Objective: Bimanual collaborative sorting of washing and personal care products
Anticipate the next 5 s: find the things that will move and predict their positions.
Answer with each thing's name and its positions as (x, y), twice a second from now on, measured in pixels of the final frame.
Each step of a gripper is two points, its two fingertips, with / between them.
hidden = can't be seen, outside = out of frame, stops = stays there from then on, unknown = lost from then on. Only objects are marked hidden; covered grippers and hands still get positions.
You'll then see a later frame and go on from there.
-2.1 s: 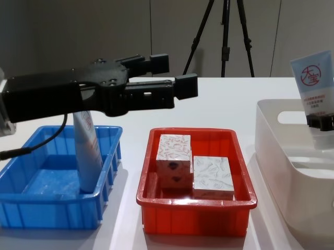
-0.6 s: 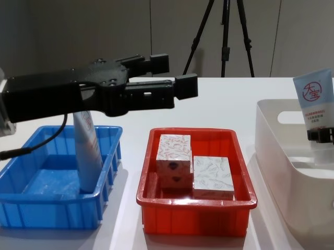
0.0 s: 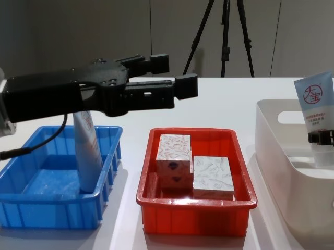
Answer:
blue and white cleanser tube: (320, 120) (320, 137) (319, 154) (318, 164) stops
left gripper: (165, 64)/(194, 85) (165, 64)/(194, 85) (165, 64)/(194, 85) (165, 64)/(194, 85) (165, 64)/(194, 85) (160, 67)/(189, 89) (140, 76)/(172, 97) (111, 84)/(146, 105) (80, 89)/(120, 109) (49, 90)/(92, 112) (34, 90)/(79, 112)
right gripper: (311, 137)/(322, 133) (307, 136)/(327, 130) (304, 133)/(331, 127) (304, 128)/(333, 120) (308, 117)/(333, 107) (314, 109)/(333, 95) (320, 104)/(333, 85) (324, 102)/(333, 79) (324, 106)/(333, 81) stops

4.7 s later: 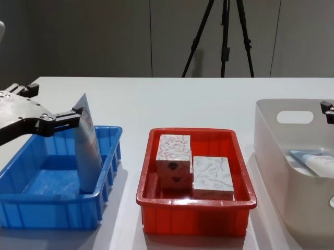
left gripper: (36, 90)/(80, 113) (33, 90)/(78, 111) (30, 89)/(76, 110) stops
right gripper: (324, 107)/(333, 81) (323, 107)/(333, 81) (323, 107)/(333, 81) (319, 109)/(333, 82) (314, 112)/(333, 84) (311, 115)/(333, 86) (300, 121)/(329, 91) (287, 129)/(318, 98) (274, 136)/(305, 108) (265, 142)/(299, 119) (255, 148)/(290, 128)

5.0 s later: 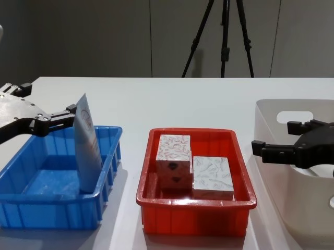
right gripper: (255, 148)/(290, 128) (245, 154)/(282, 137) (234, 160)/(272, 146) (224, 165)/(262, 153) (216, 168)/(255, 156) (213, 171)/(252, 161) (210, 174)/(250, 165) (205, 176)/(245, 167) (200, 176)/(239, 168) (197, 178)/(236, 170) (194, 179)/(232, 171)

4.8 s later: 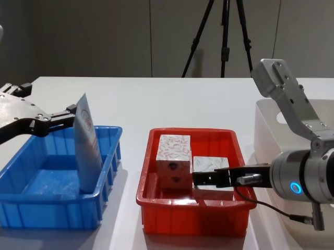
white box with gray leaf pattern: (213, 181) (212, 181) (211, 181) (210, 181) (209, 180) (209, 180) (208, 179) (209, 174) (210, 170) (209, 151) (214, 129)
right gripper: (195, 179)/(233, 171) (192, 179)/(230, 171) (190, 180)/(226, 172) (188, 179)/(223, 171) (187, 179)/(221, 171) (189, 179)/(219, 171) (189, 178)/(218, 170) (191, 173)/(220, 166) (192, 169)/(222, 162) (191, 151)/(221, 143) (198, 130)/(227, 121)

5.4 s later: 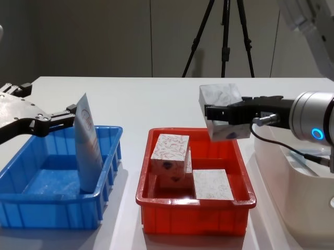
white box with gray leaf pattern: (224, 113) (244, 99) (276, 94) (298, 103) (314, 113) (309, 126) (304, 136) (302, 146) (302, 155) (303, 162) (303, 167)
right gripper: (207, 112)/(236, 104) (228, 98)/(257, 91) (259, 92)/(288, 86) (279, 101)/(308, 96) (294, 110)/(323, 106) (289, 121)/(318, 118) (284, 130)/(314, 128) (281, 138)/(312, 137) (281, 147)/(312, 145) (283, 153)/(313, 151) (284, 156)/(314, 153)

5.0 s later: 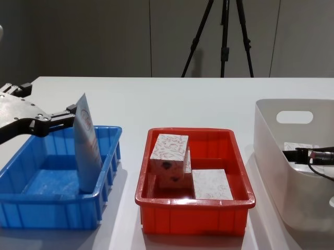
white box with gray leaf pattern: (303, 167) (309, 182) stops
right gripper: (284, 156)/(314, 153) (281, 156)/(320, 153) (280, 155)/(320, 153) (282, 145)/(322, 143) (288, 123)/(327, 119) (288, 116)/(331, 106) (289, 109)/(333, 95) (292, 104)/(333, 88) (299, 101)/(333, 82) (311, 103)/(333, 79) (321, 106)/(333, 80)

